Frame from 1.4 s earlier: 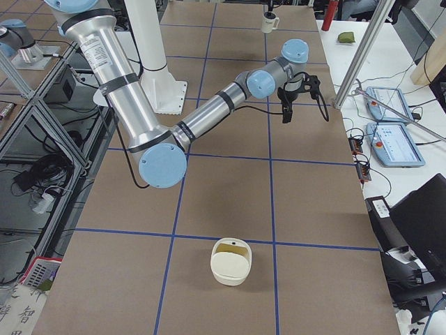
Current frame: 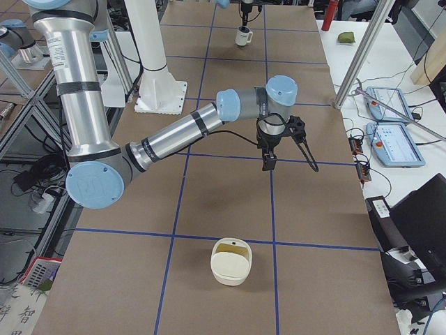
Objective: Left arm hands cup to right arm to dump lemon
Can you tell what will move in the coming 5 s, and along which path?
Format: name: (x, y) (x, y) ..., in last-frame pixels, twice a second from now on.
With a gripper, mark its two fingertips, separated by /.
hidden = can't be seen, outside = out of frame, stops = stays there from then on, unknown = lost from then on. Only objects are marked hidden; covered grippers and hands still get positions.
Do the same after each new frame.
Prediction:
robot's left gripper: (243, 32)/(243, 32) (244, 29)/(244, 33) (252, 16)/(251, 23) outside/(263, 2) outside outside stops
robot's right gripper: (260, 149)/(265, 170) (258, 151)/(263, 171) (257, 155)/(261, 176) (253, 172)/(257, 194) (243, 196)/(247, 220) (240, 202)/(242, 226) (242, 216)/(245, 241) (242, 217)/(245, 242) (246, 213)/(249, 238) (248, 210)/(251, 235) (248, 210)/(251, 235)

